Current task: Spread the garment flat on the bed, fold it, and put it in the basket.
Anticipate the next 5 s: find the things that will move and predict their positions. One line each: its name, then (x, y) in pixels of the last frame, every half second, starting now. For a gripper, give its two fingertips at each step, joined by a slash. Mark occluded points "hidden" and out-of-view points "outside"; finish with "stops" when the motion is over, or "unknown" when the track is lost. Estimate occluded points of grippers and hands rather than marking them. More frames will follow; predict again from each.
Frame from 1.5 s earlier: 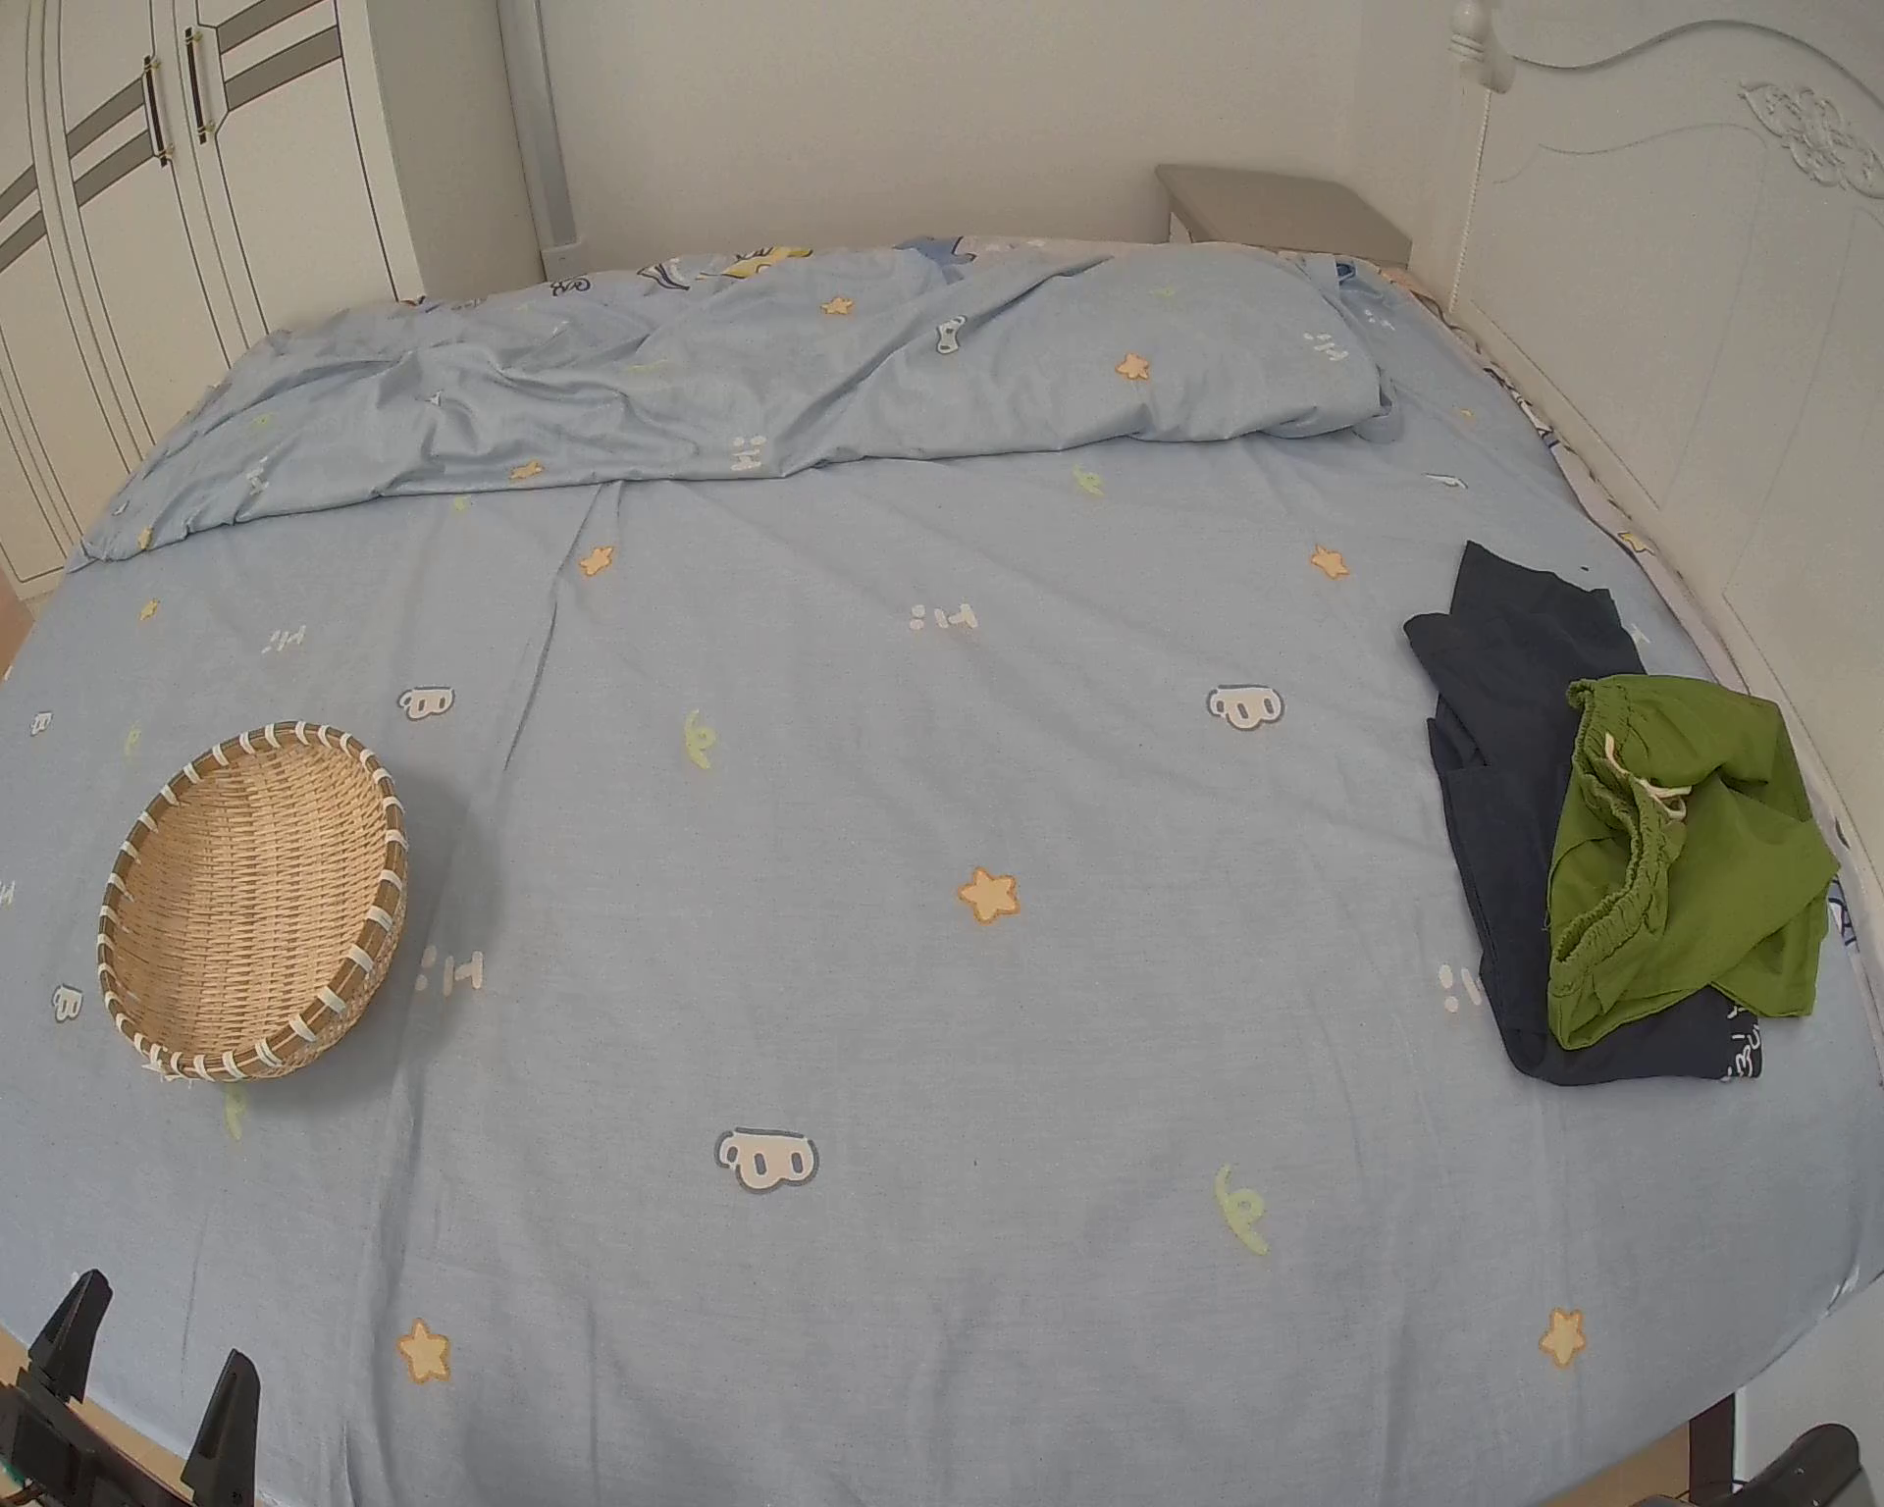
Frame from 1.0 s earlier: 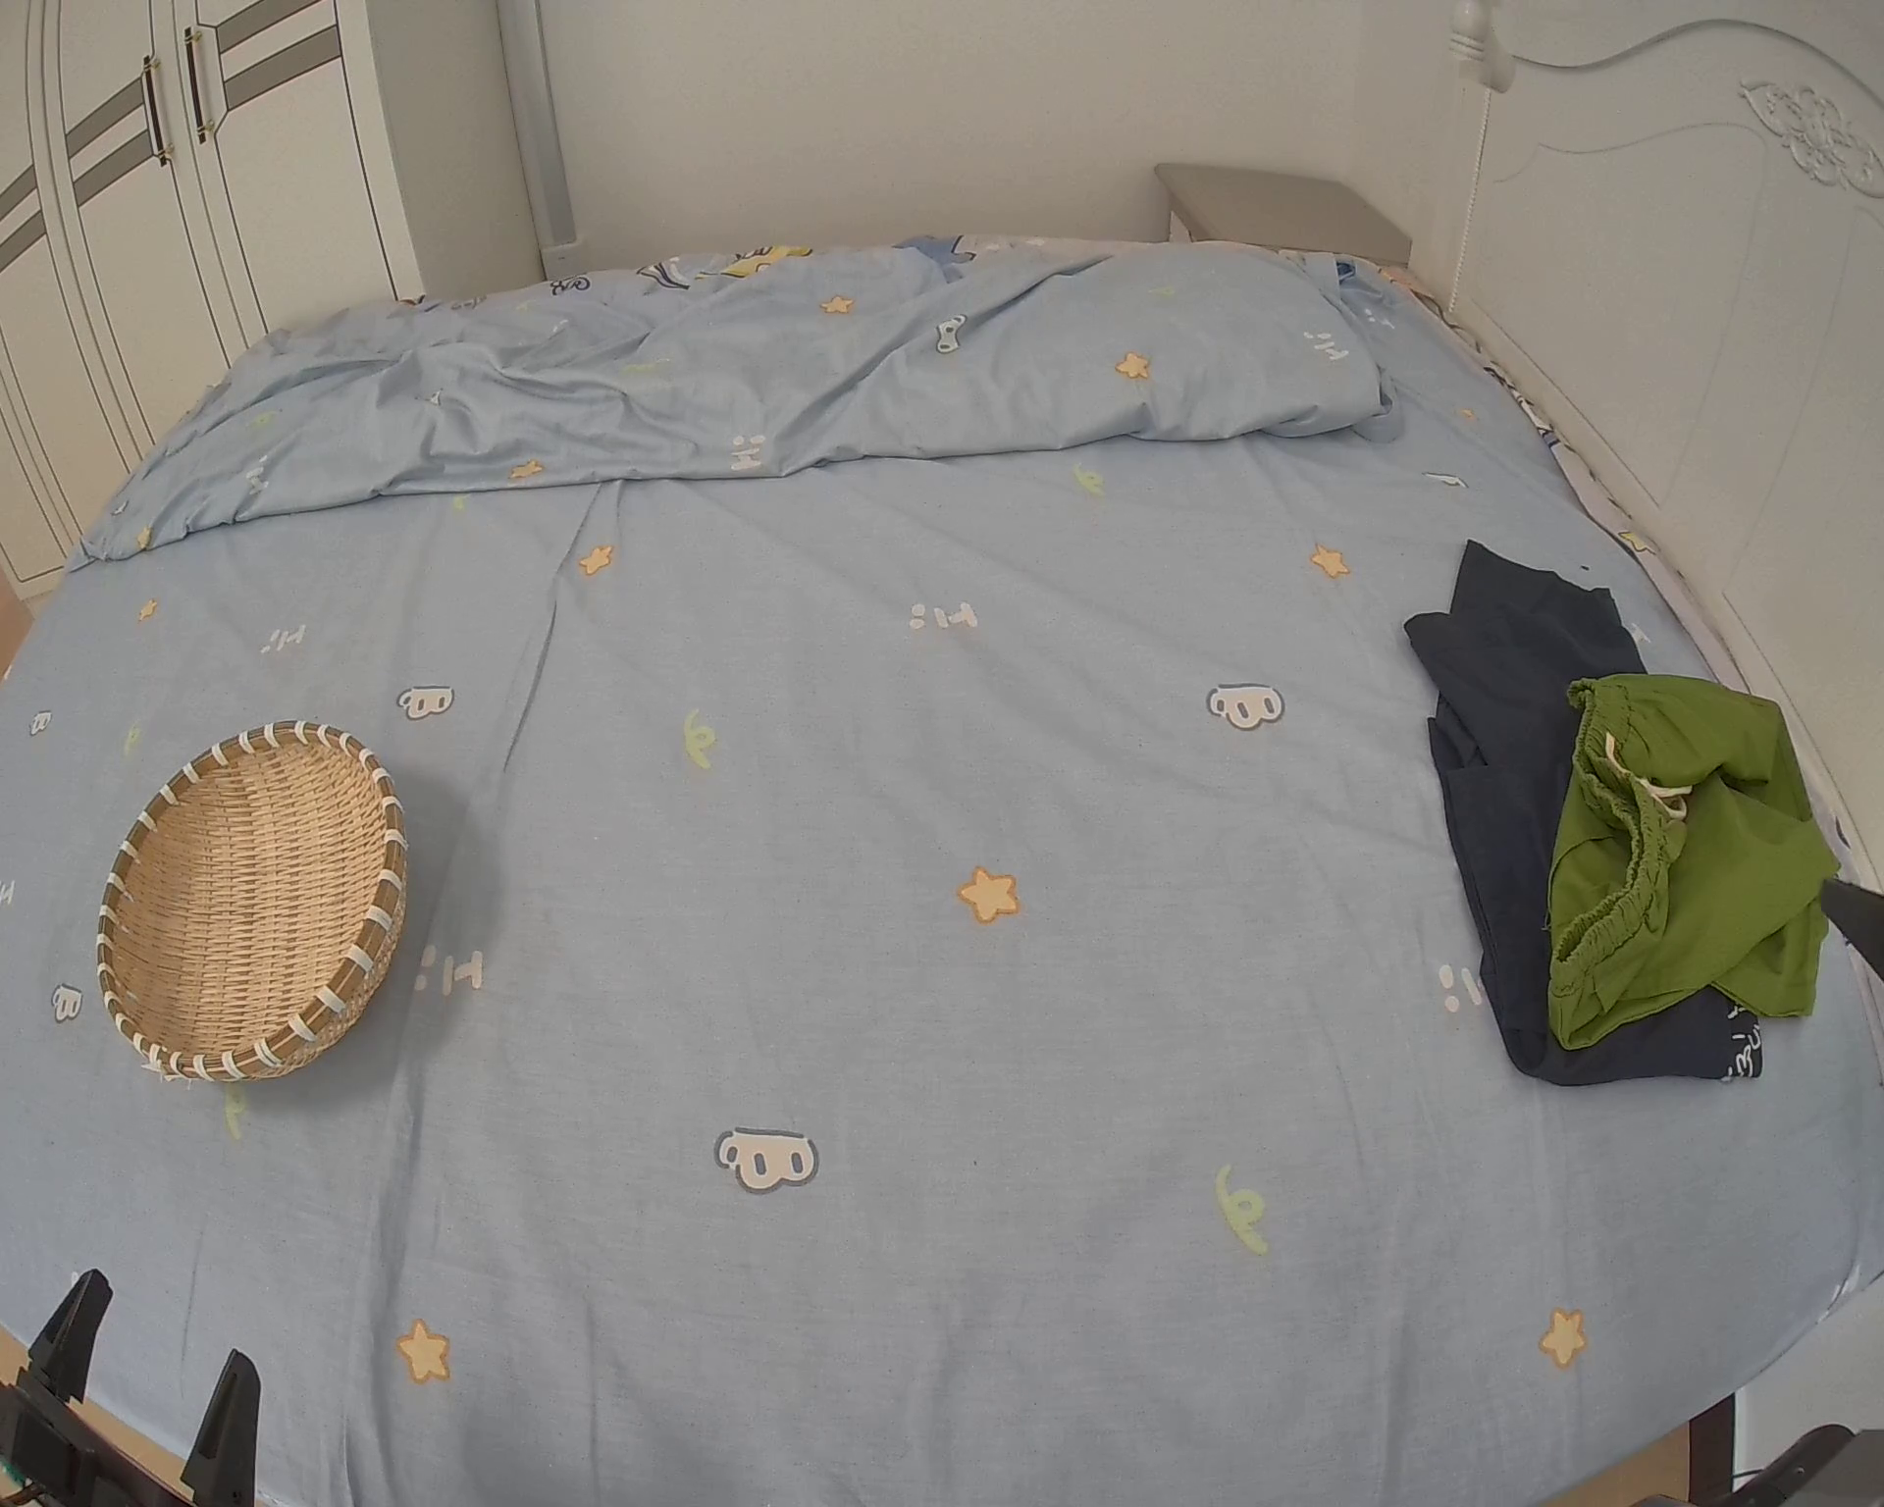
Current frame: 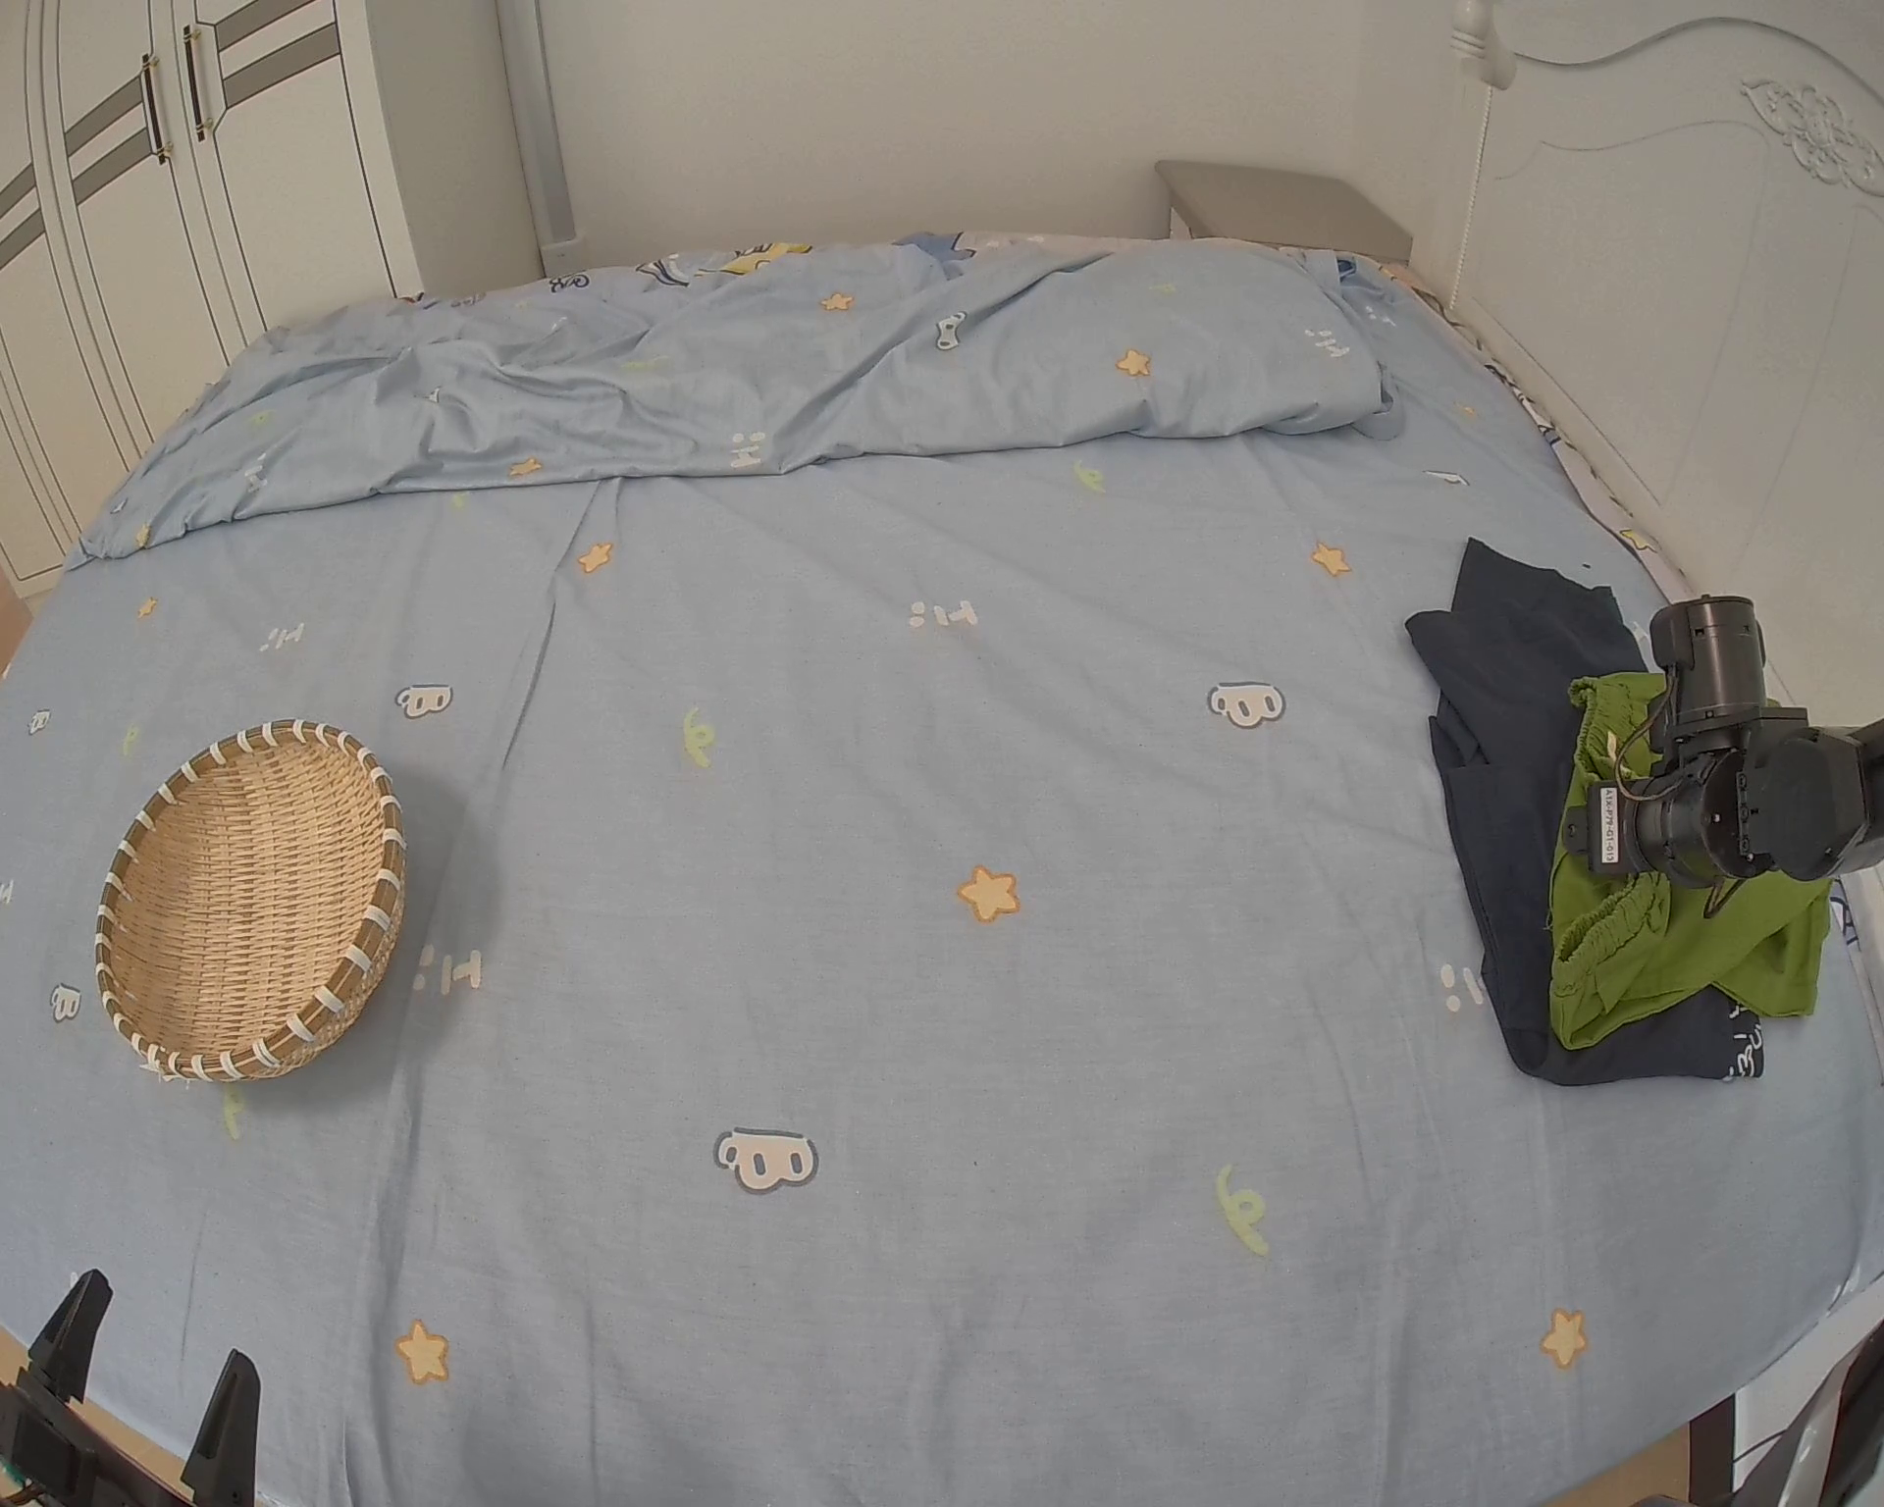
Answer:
green drawstring shorts: (1681, 857) (1672, 845) (1663, 833) (1501, 862) (1163, 1010) (1060, 1021) (1039, 1028) stops
robot's left gripper: (95, 1266)/(231, 1348) (95, 1266)/(231, 1348) (95, 1266)/(231, 1348) (95, 1266)/(231, 1348) (95, 1266)/(231, 1348) (95, 1266)/(231, 1348) (96, 1265)/(232, 1350) (64, 1237)/(194, 1336) (153, 1156)/(218, 1261) (430, 1211)/(505, 1219) (527, 1224)/(605, 1214)
robot's right gripper: (1564, 833)/(1682, 821) (1609, 811)/(1623, 810) (1537, 748)/(1553, 747) (1244, 717)/(1266, 718) (783, 817)/(811, 815) (632, 860)/(698, 857) (569, 977)/(780, 948) (839, 889)/(1040, 885) (1255, 991)/(1390, 1003) (1370, 998)/(1480, 1016) (1387, 991)/(1493, 1010)

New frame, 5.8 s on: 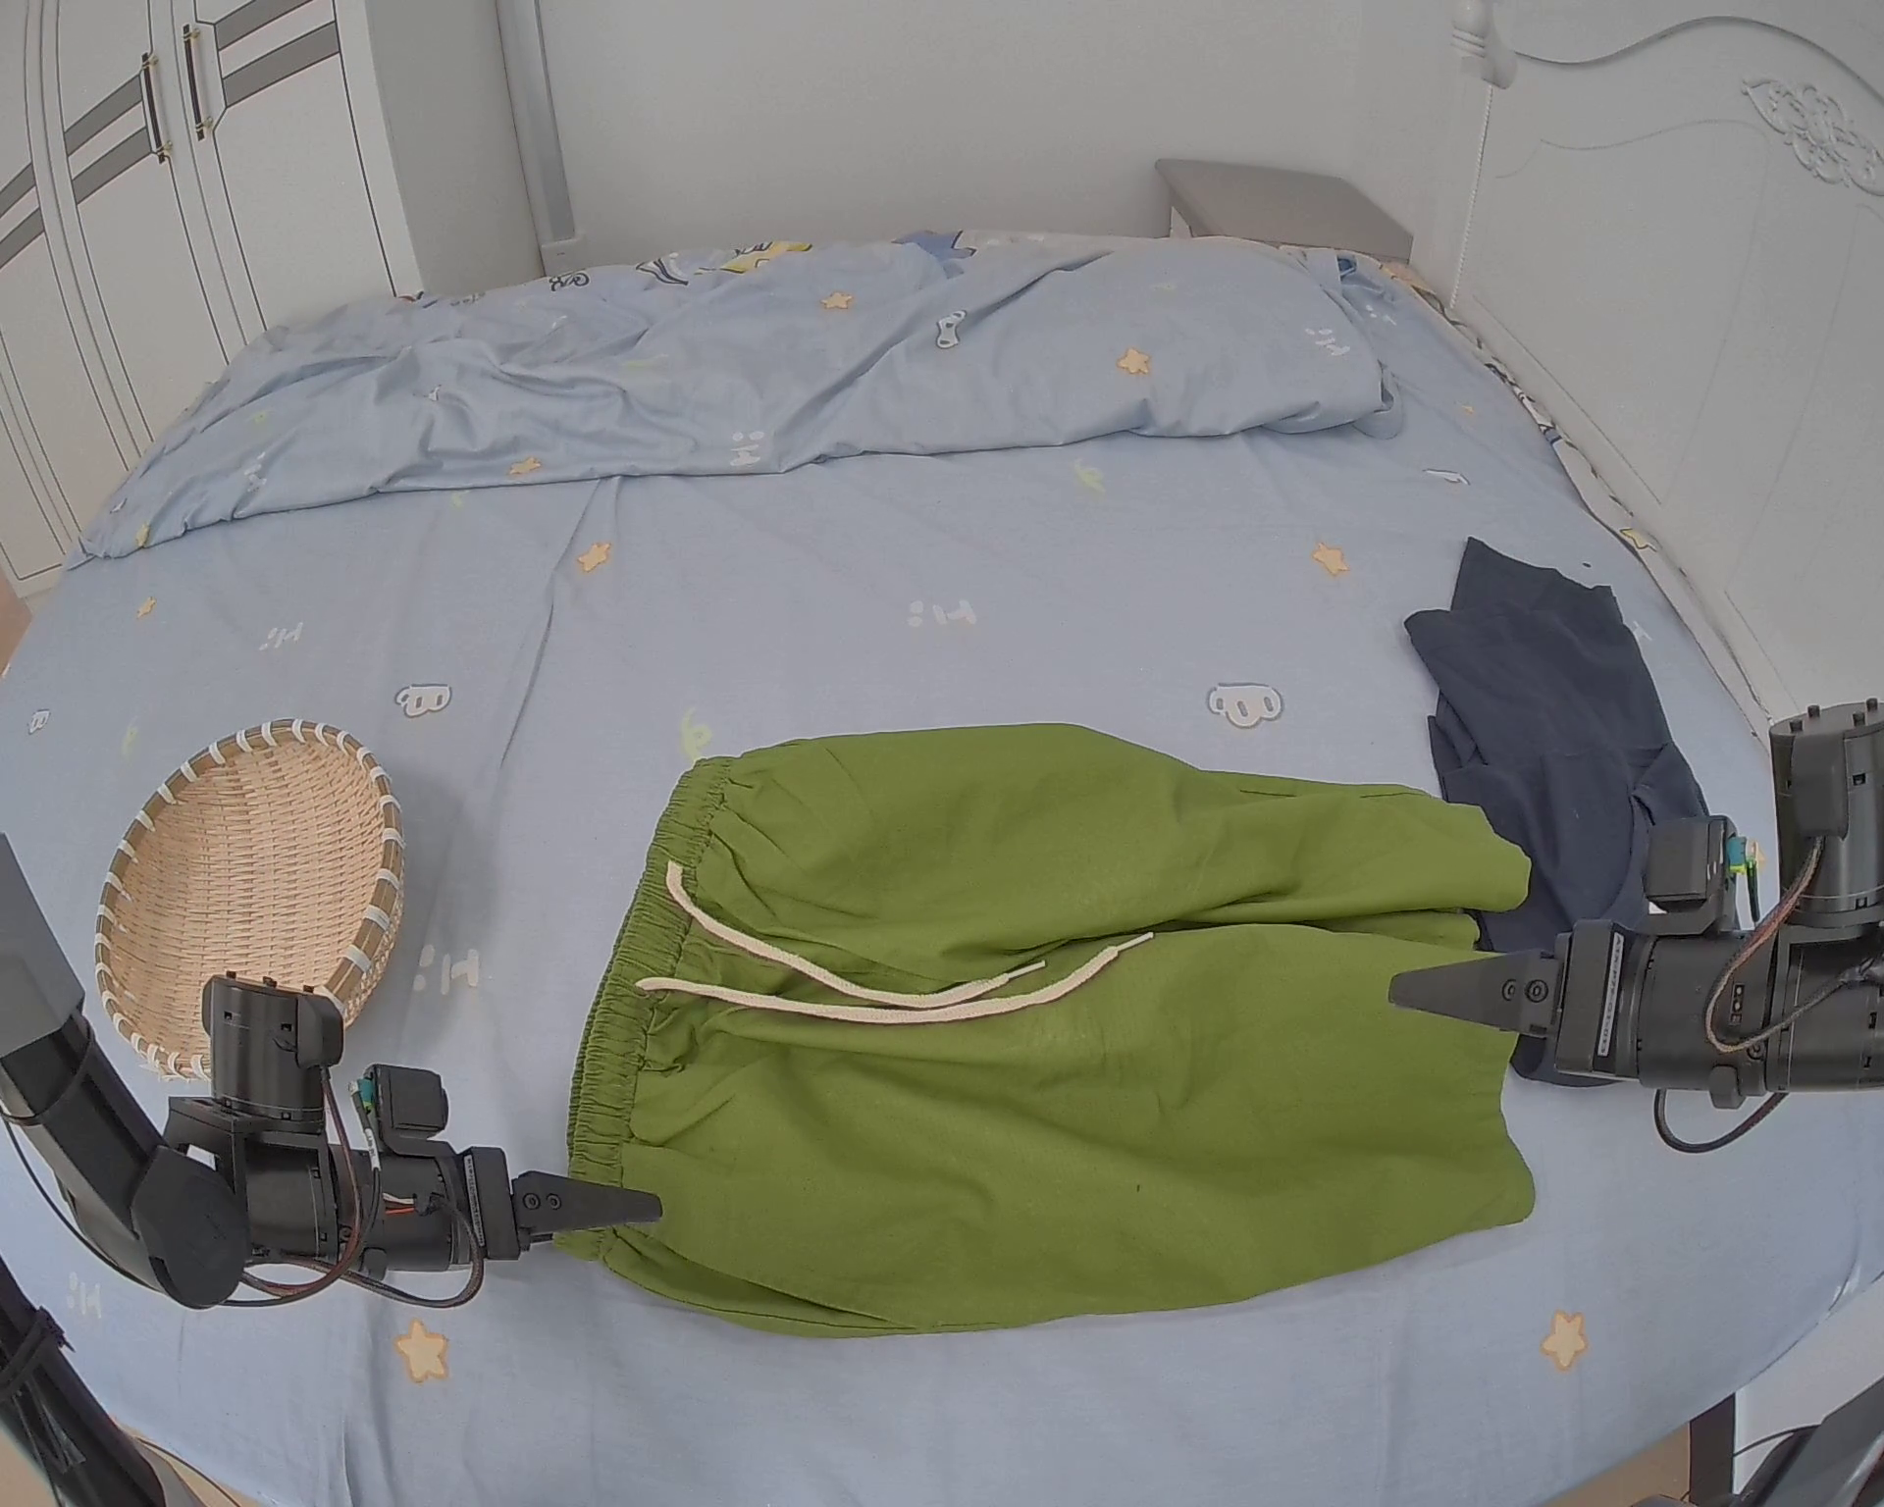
green drawstring shorts: (1030, 1030) (1024, 1033) (992, 1077) (985, 1082) (983, 1083) (983, 1083) (983, 1083) (983, 1083) (973, 1101) (955, 1126) (934, 1153)
robot's left gripper: (570, 1213)/(644, 1195) (592, 1230)/(600, 1226) (472, 1233)/(475, 1228) (452, 1244)/(455, 1240) (453, 1229)/(456, 1225) (463, 1231)/(466, 1227) (465, 1232)/(468, 1228) (465, 1232)/(469, 1228) (463, 1239)/(466, 1235) (424, 1302)/(427, 1296) (399, 1372)/(404, 1369)
robot's right gripper: (1387, 989)/(1492, 1009) (1386, 1015)/(1491, 1032) (1412, 1187)/(1506, 1195) (1384, 1280)/(1470, 1282) (1351, 1308)/(1438, 1307) (1319, 1329)/(1392, 1335) (1320, 1295)/(1385, 1294) (1345, 1330)/(1392, 1333) (1384, 1324)/(1390, 1325) (1364, 1401)/(1370, 1400) (1389, 1409)/(1395, 1406)

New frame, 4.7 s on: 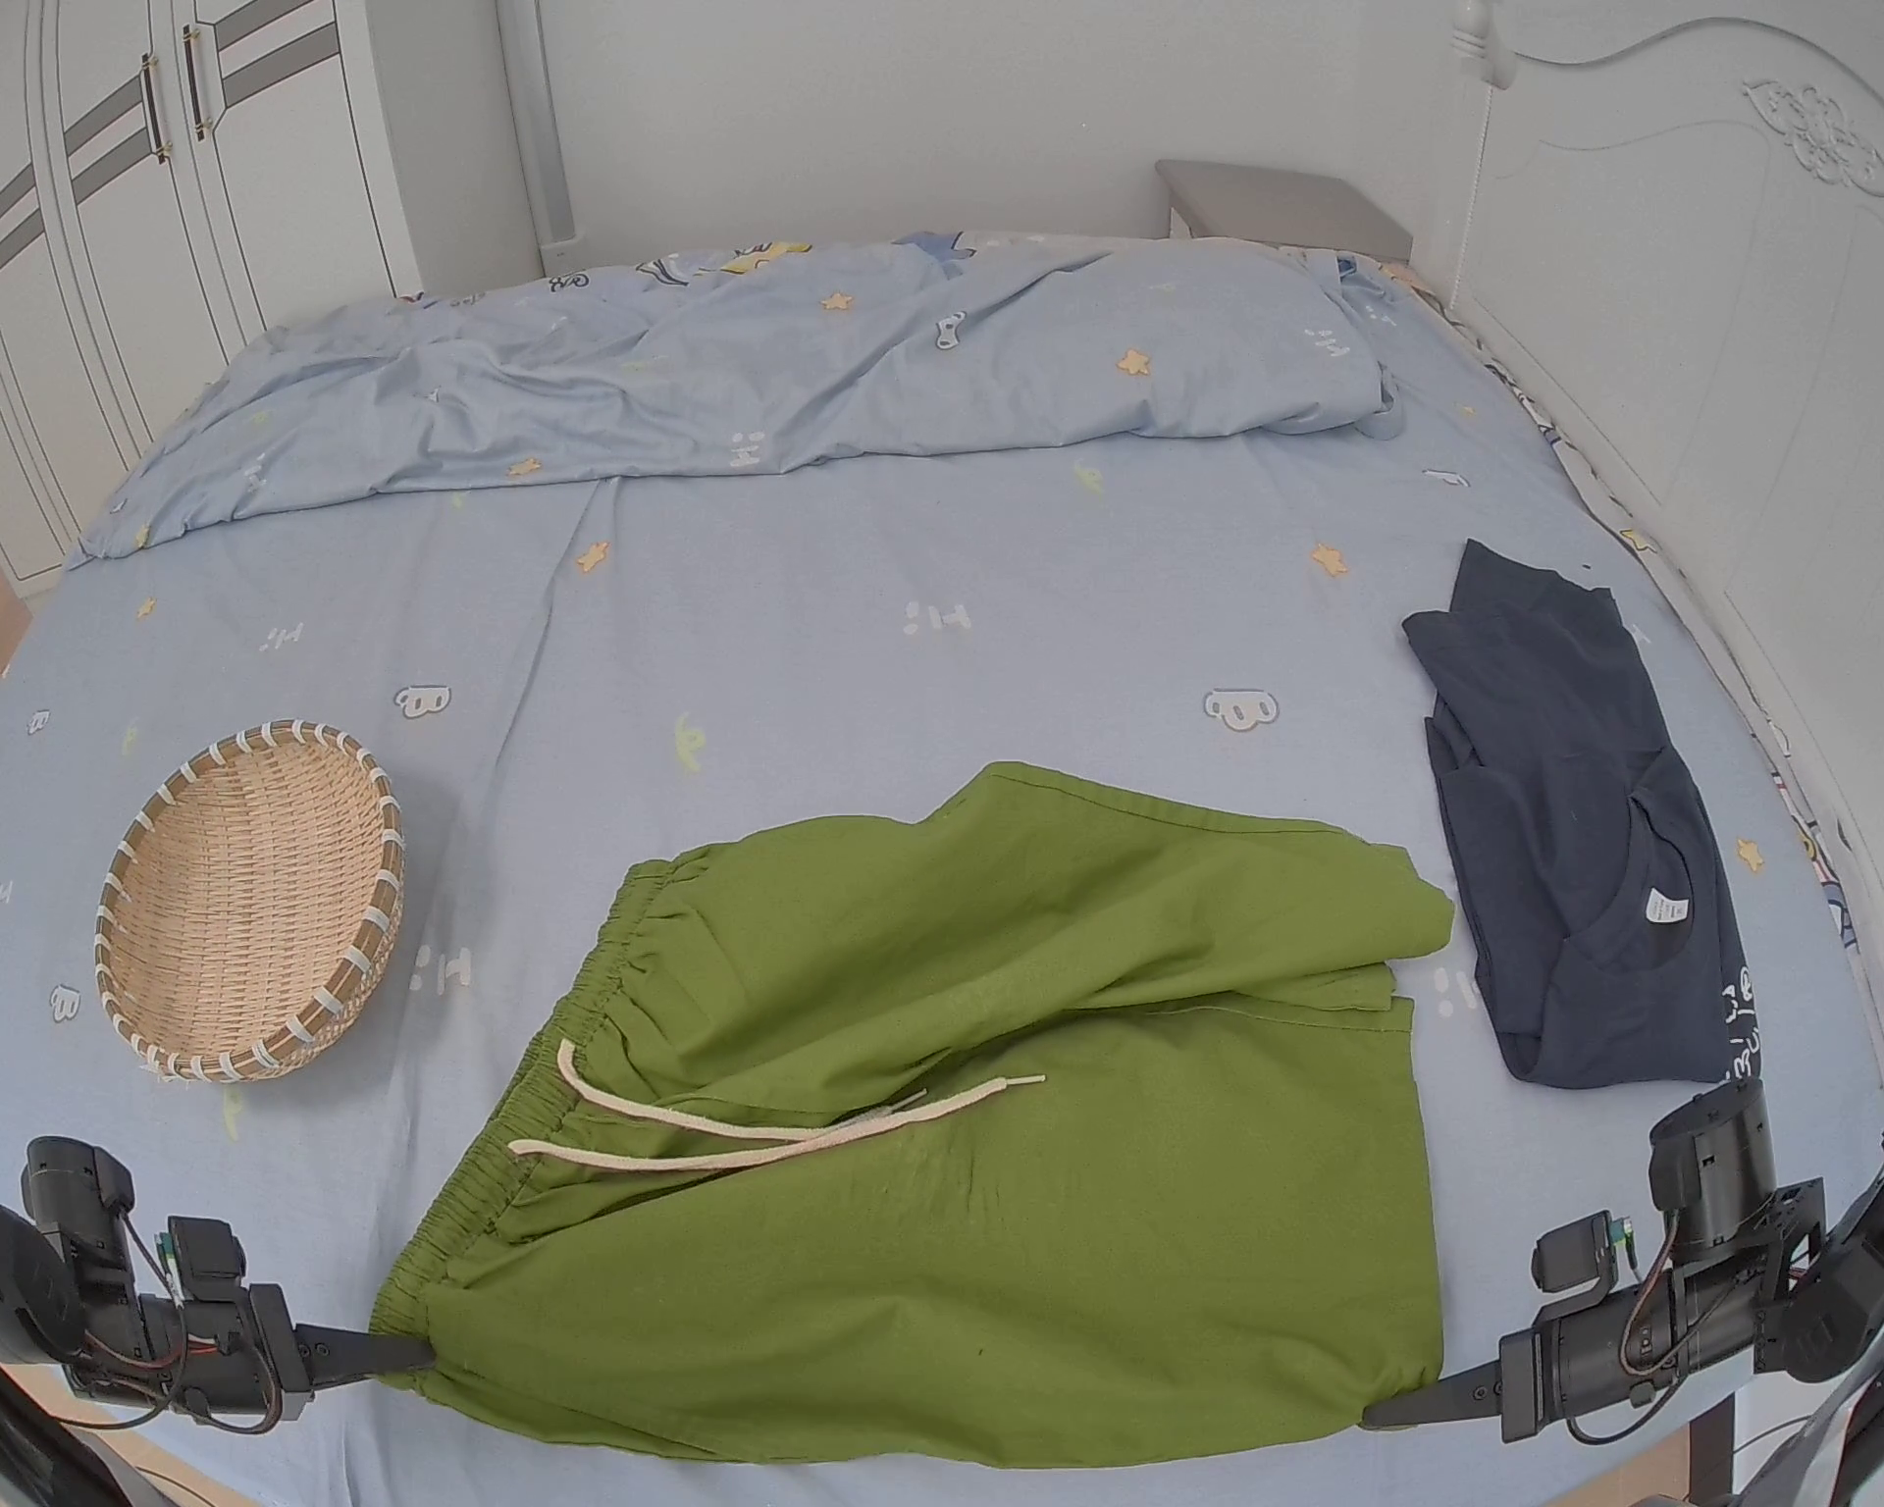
robot's left gripper: (414, 1344)/(418, 1339) (404, 1381)/(410, 1379) (425, 1408)/(432, 1406) (397, 1407)/(457, 1389) (321, 1222)/(382, 1202) (407, 927)/(464, 868) (515, 805)/(583, 726) (577, 870)/(650, 801) (611, 905)/(672, 851) (631, 885)/(638, 879) (551, 821)/(558, 814)
robot's right gripper: (1358, 1417)/(1364, 1414) (1404, 1397)/(1410, 1395) (1402, 1400)/(1409, 1398) (1372, 1406)/(1438, 1379) (1446, 1183)/(1506, 1166) (1500, 837)/(1556, 854) (1428, 712)/(1495, 736) (1383, 763)/(1455, 783) stops

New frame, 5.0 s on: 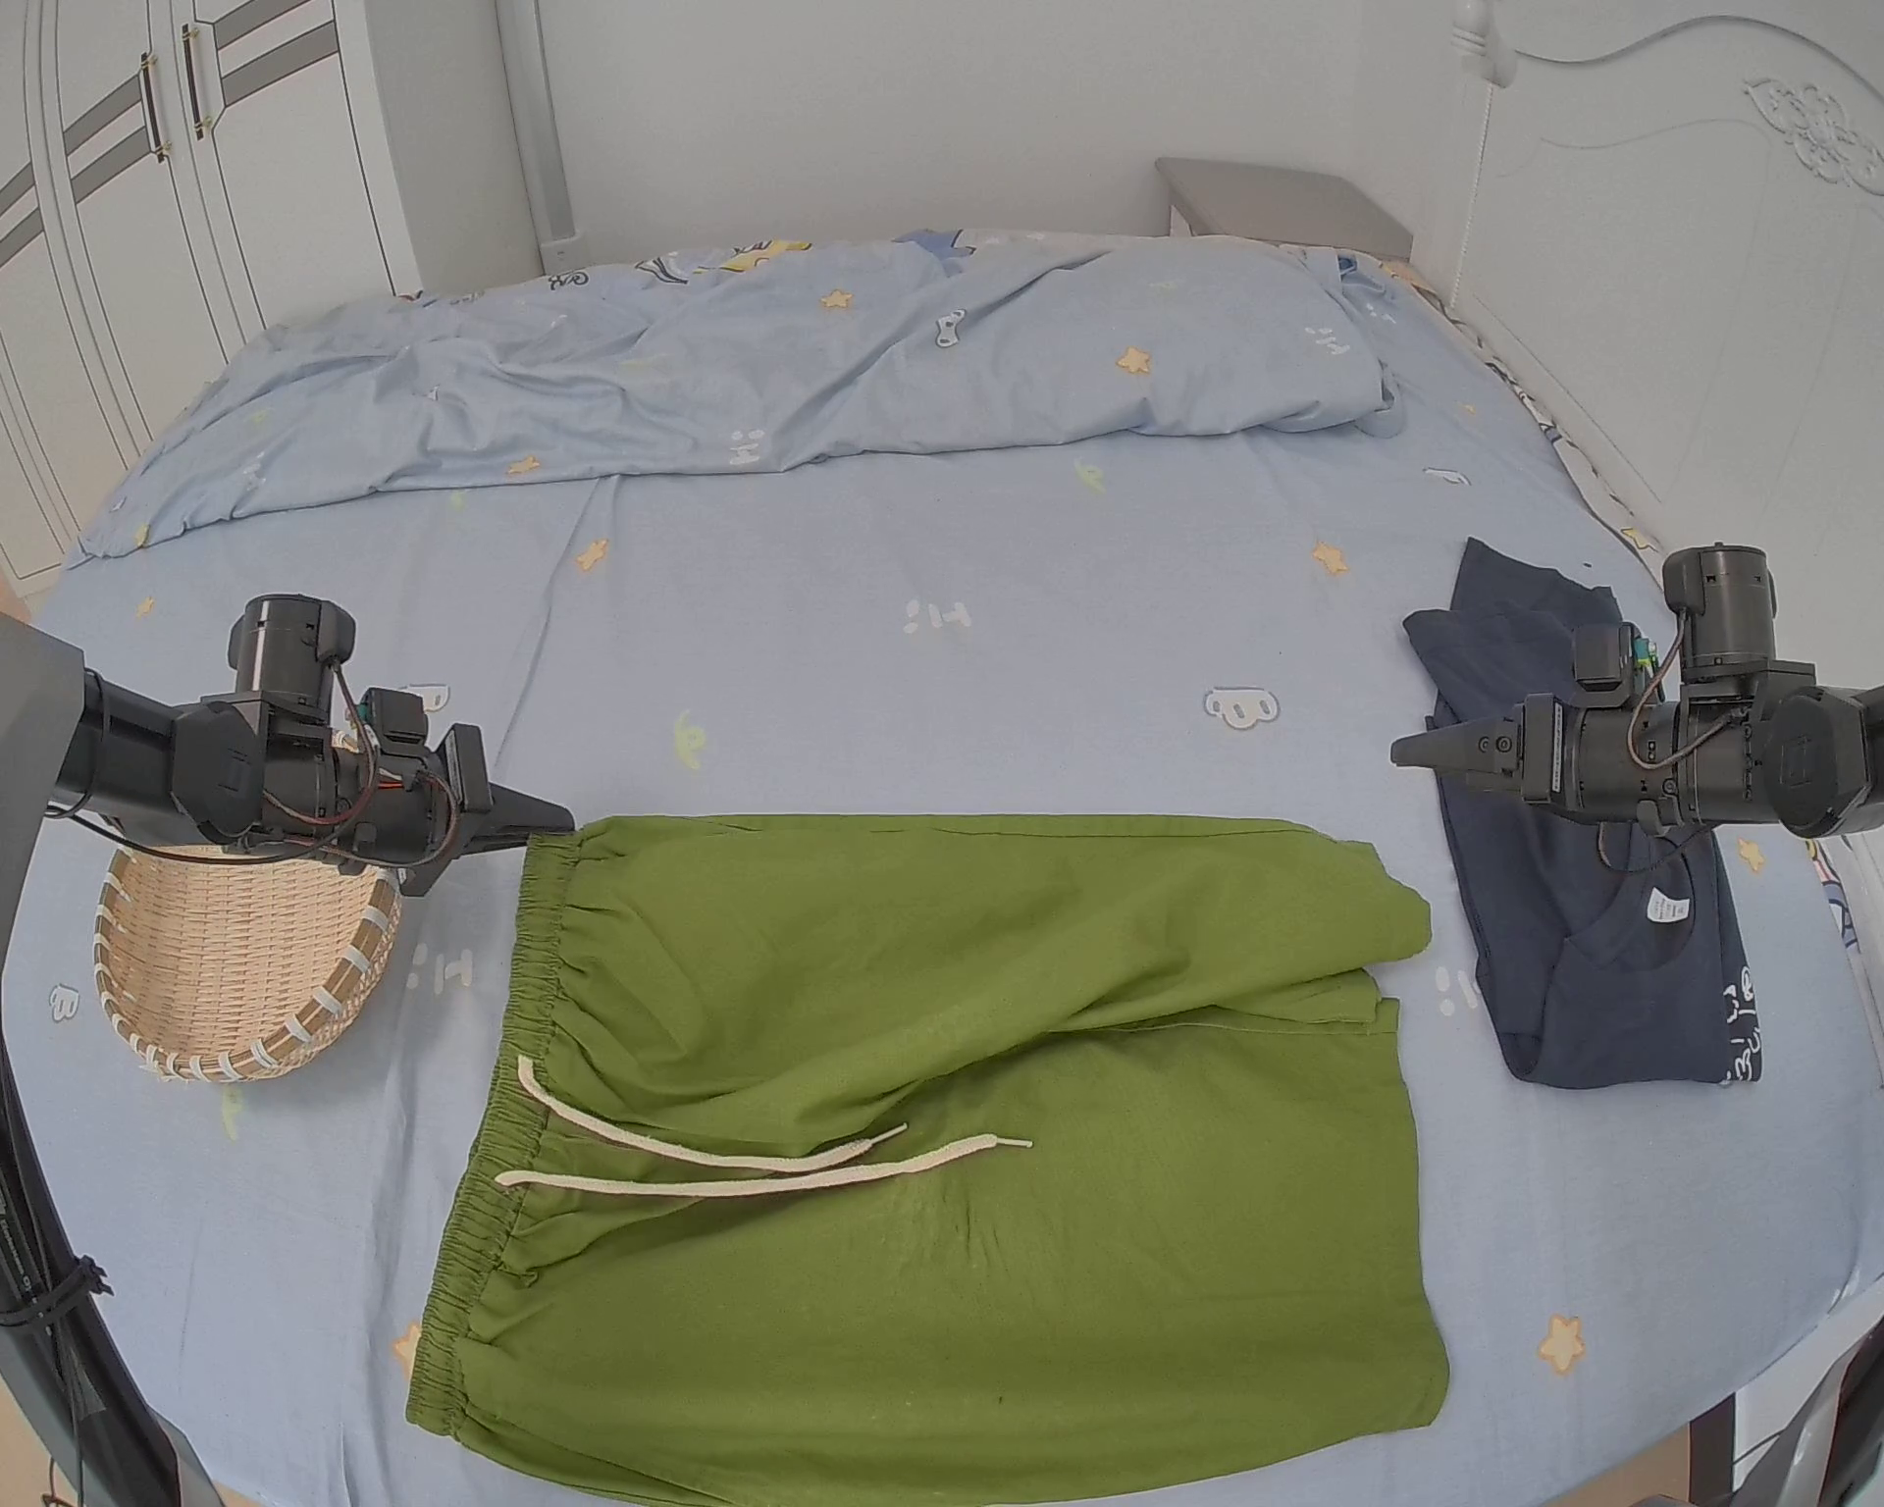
green drawstring shorts: (933, 1151) (929, 1147) (927, 1145) (927, 1145) (927, 1140) (930, 1116) (931, 1082) (927, 1065) (927, 1080) (927, 1095) (927, 1101)
robot's left gripper: (551, 821)/(558, 814) (523, 808)/(530, 801) (530, 813)/(537, 807) (533, 815)/(539, 808) (531, 813)/(538, 806) (520, 784)/(526, 777) (497, 756)/(503, 750) (484, 738)/(491, 732) (480, 739)/(487, 734) (491, 758)/(501, 751) (468, 783)/(542, 728)
robot's right gripper: (1387, 756)/(1459, 777) (1362, 763)/(1434, 789) (1296, 765)/(1367, 802) (1267, 806)/(1337, 840) (1304, 819)/(1309, 821) (1318, 744)/(1322, 746) (1320, 650)/(1324, 652) (1296, 634)/(1301, 635) (1291, 660)/(1296, 661) (1255, 707)/(1260, 708) (1208, 696)/(1290, 719)

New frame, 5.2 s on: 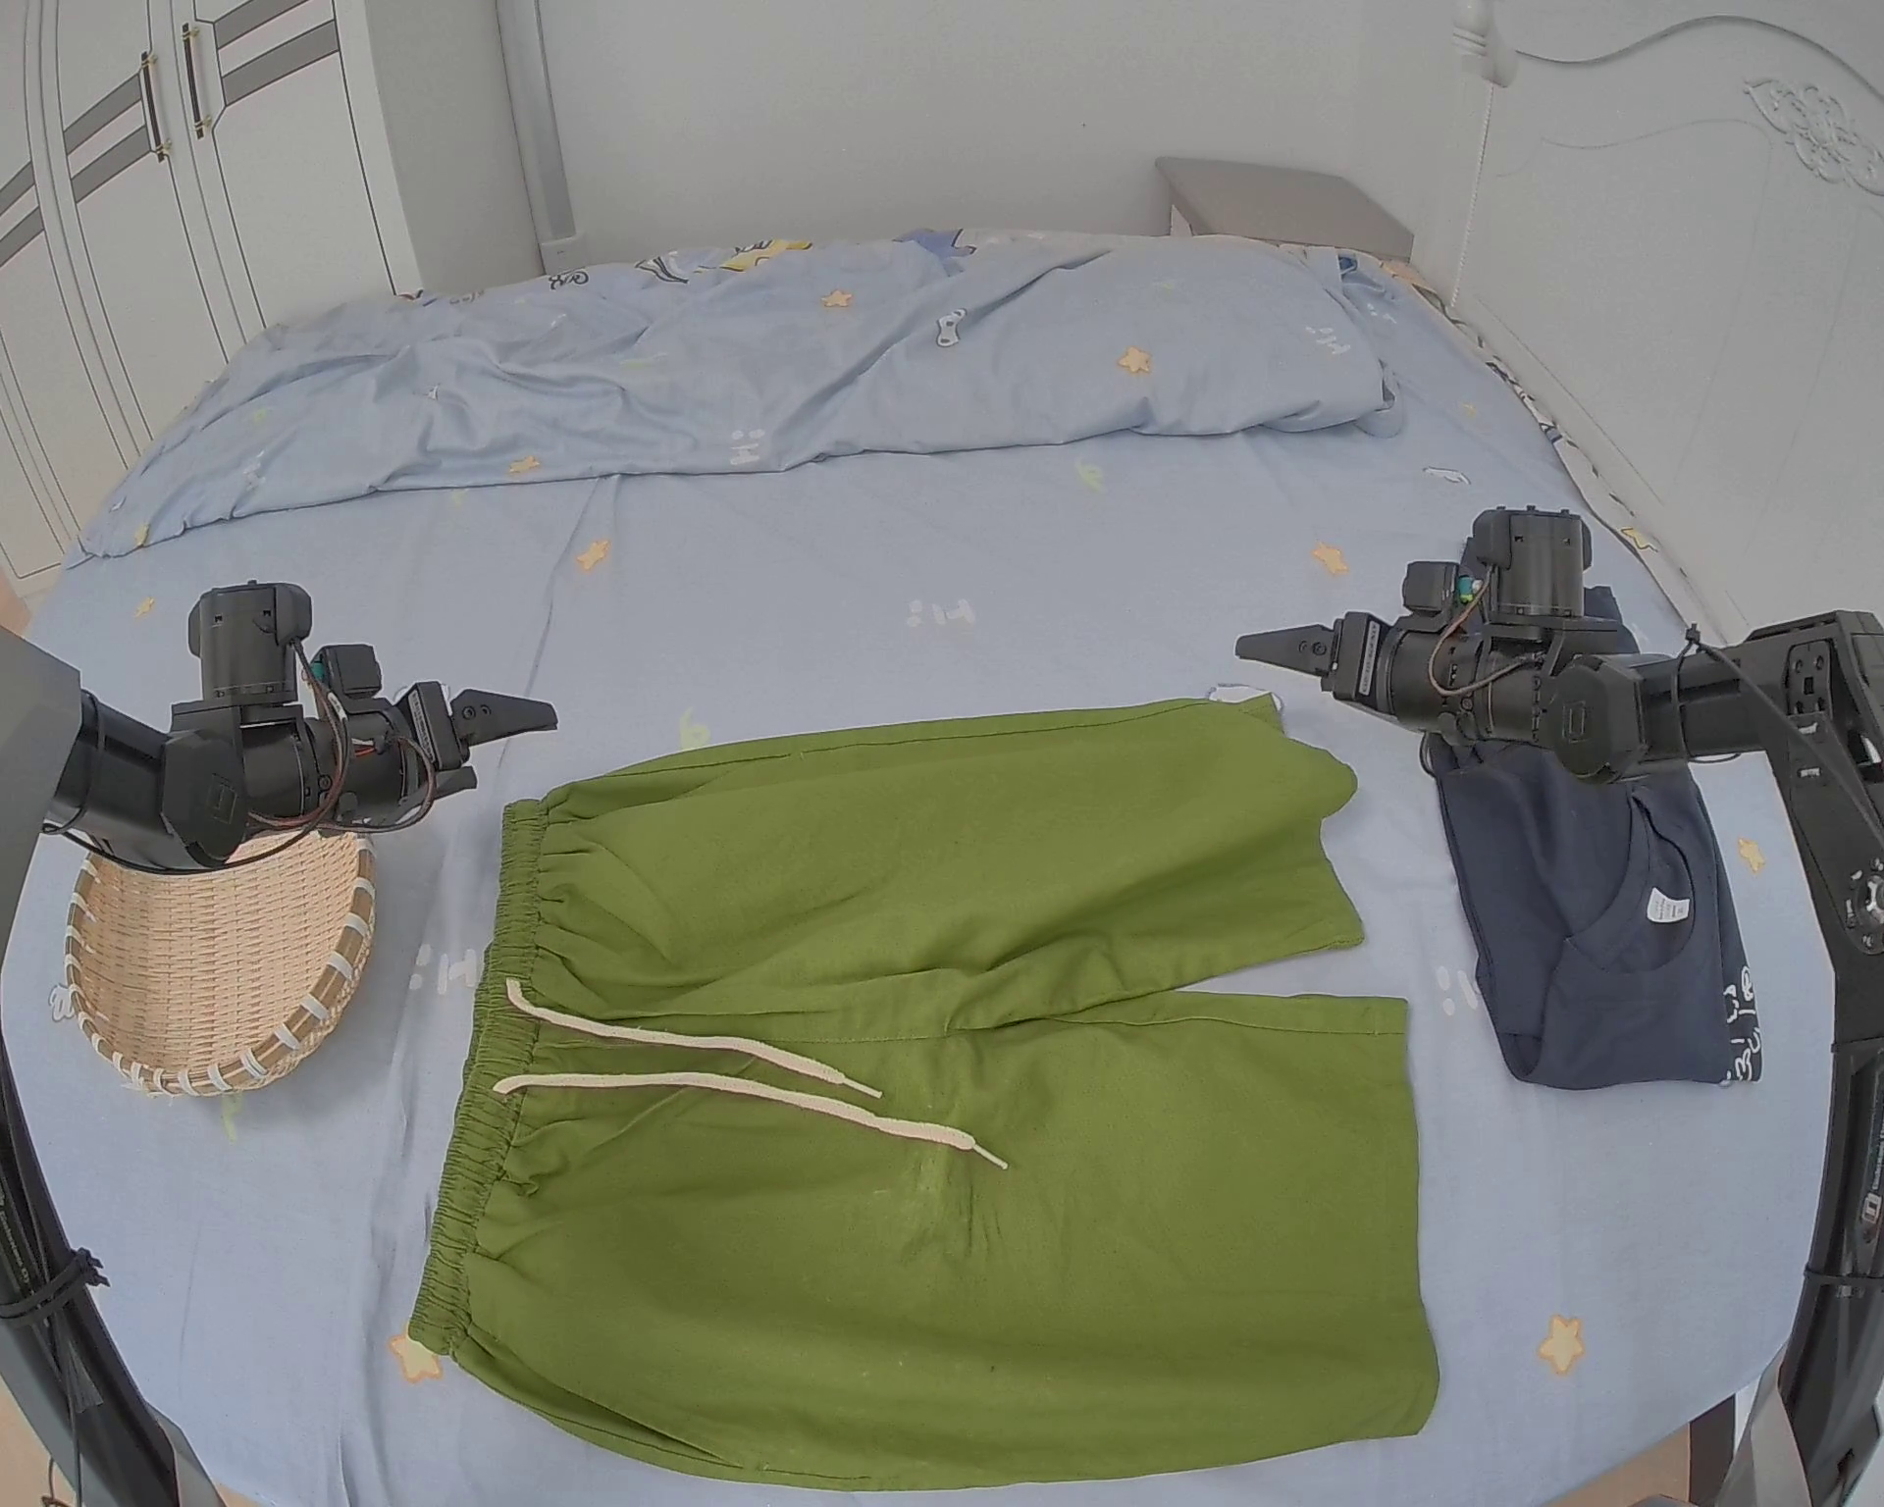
robot's left gripper: (465, 767)/(540, 710) (454, 786)/(531, 720) (415, 1102)/(487, 1039) (379, 1267)/(454, 1246) (428, 1296)/(494, 1275) (464, 1288)/(486, 1283) (461, 1301)/(467, 1298) (467, 1310)/(472, 1308) (460, 1306)/(465, 1304) (451, 1291)/(456, 1288) (451, 1292)/(456, 1289)
robot's right gripper: (1238, 650)/(1319, 680) (1326, 726)/(1406, 764) (1378, 938)/(1456, 966) (1376, 1000)/(1455, 1015) (1390, 984)/(1466, 997) (1395, 979)/(1470, 993) (1393, 1034)/(1470, 1044) (1381, 1312)/(1463, 1289) (1336, 1439)/(1413, 1400) (1292, 1433)/(1366, 1394) (1292, 1428)/(1340, 1406)

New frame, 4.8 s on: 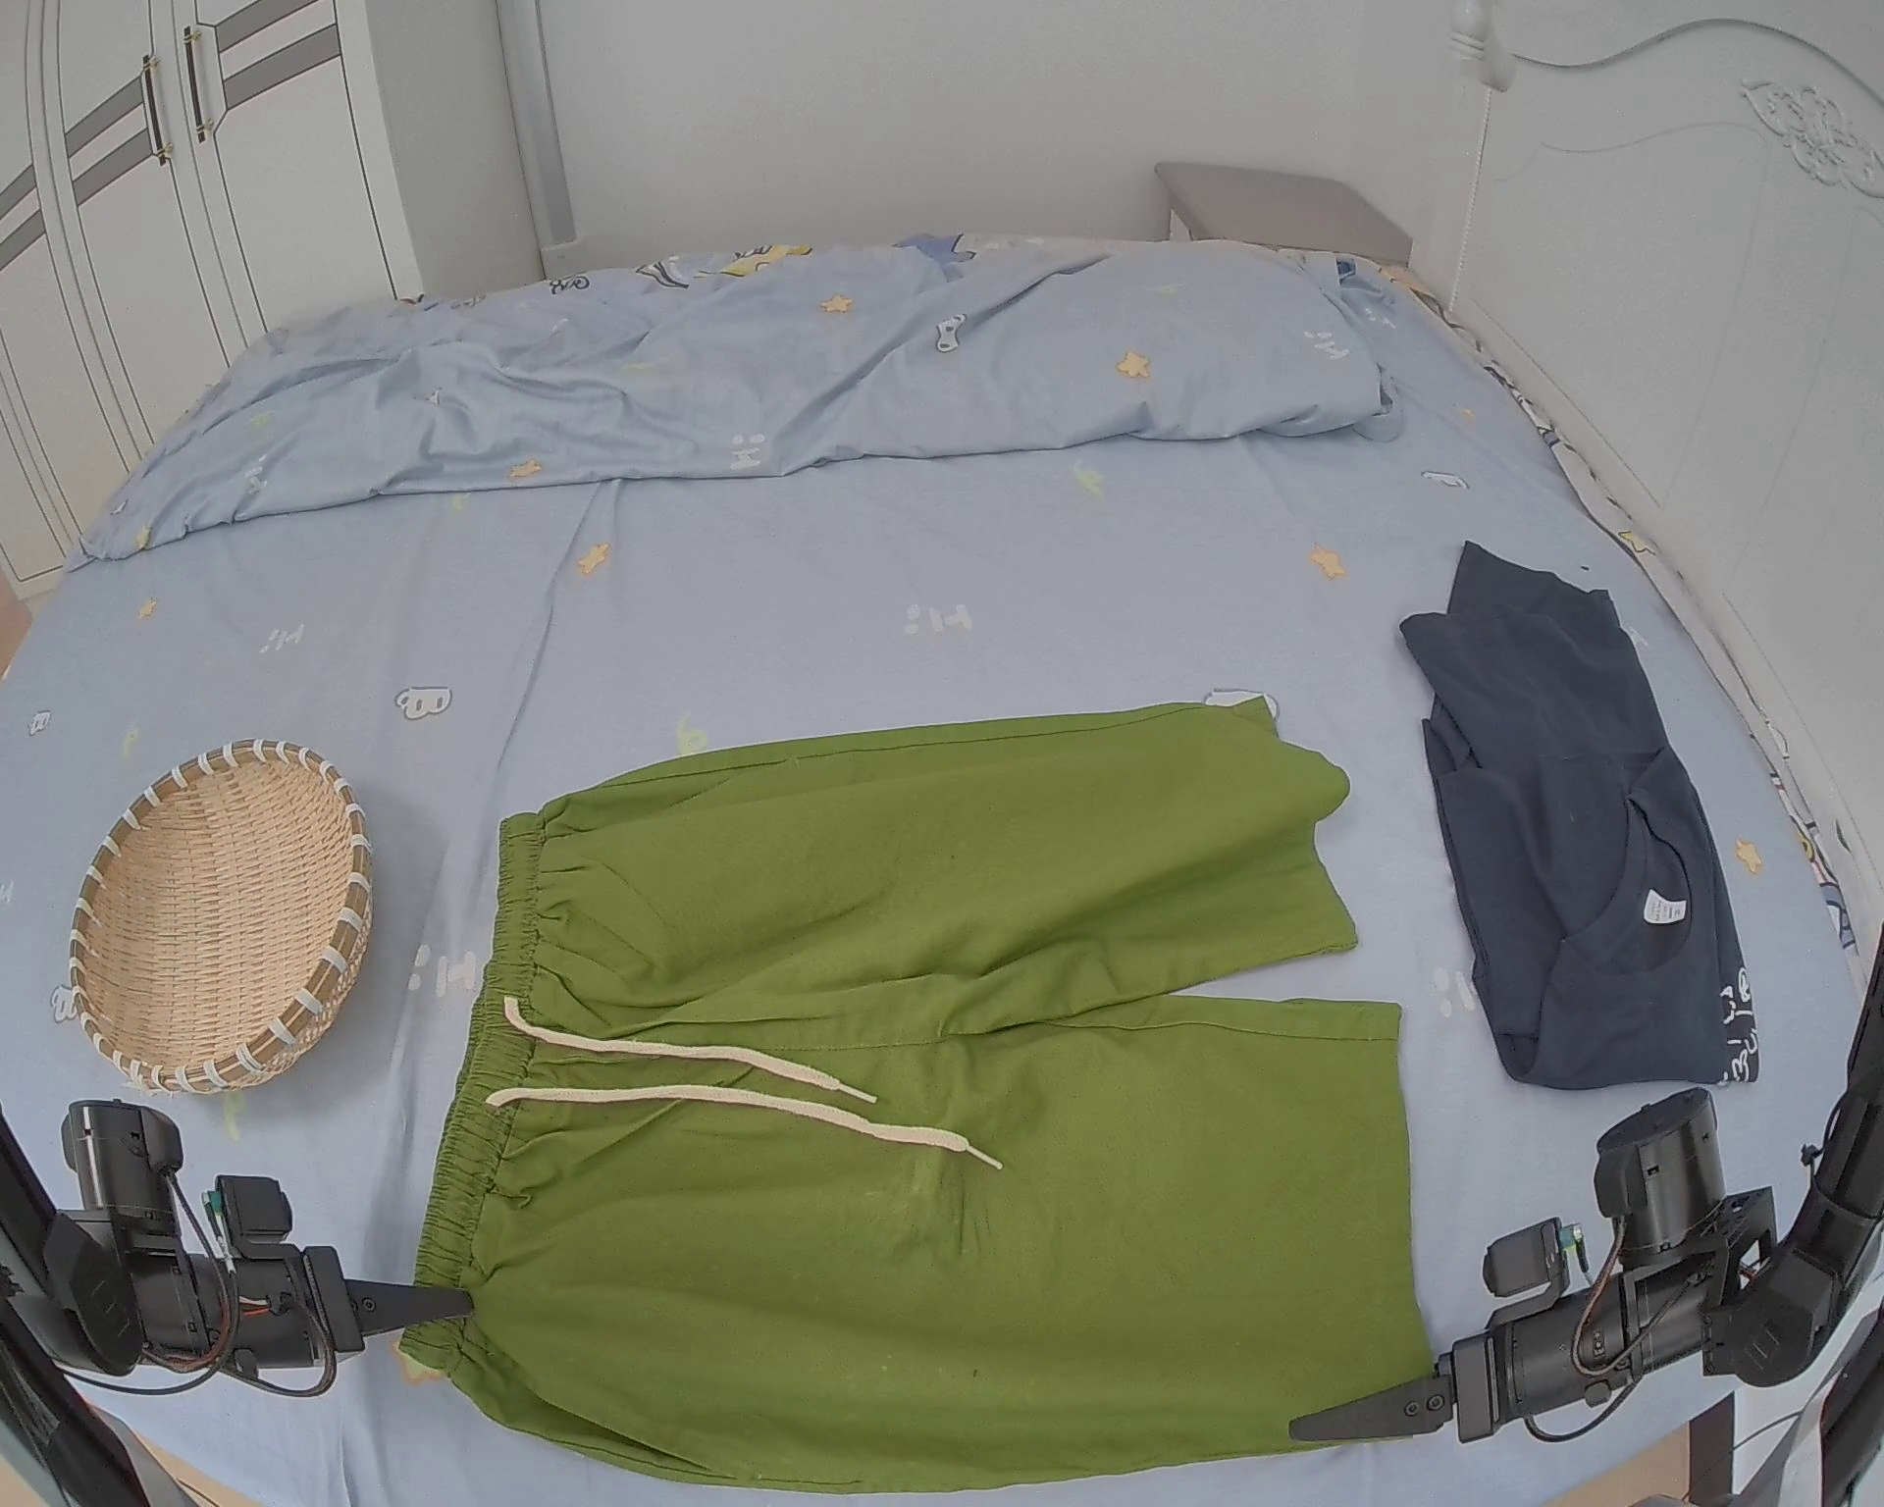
green drawstring shorts: (927, 1110) (930, 1124) (932, 1139) (931, 1124) (926, 1089) (922, 1055) (943, 965) (938, 917) stops
robot's left gripper: (451, 1291)/(456, 1289) (451, 1293)/(456, 1290) (443, 1355)/(449, 1355) (449, 1383)/(455, 1383) (434, 1388)/(440, 1386) (393, 1267)/(399, 1263) (370, 1071)/(376, 1061) (363, 992)/(368, 979) (379, 975)/(384, 963) (390, 954)/(396, 942) (396, 956)/(401, 944)
robot's right gripper: (1283, 1430)/(1347, 1398) (1325, 1447)/(1330, 1445) (1366, 1474)/(1371, 1472) (1377, 1503)/(1382, 1500) (1399, 1482)/(1404, 1478) (1456, 1157)/(1460, 1156) (1432, 815)/(1437, 820) (1356, 651)/(1362, 656) (1333, 636)/(1339, 641) (1287, 628)/(1292, 632) (1263, 642)/(1268, 646)

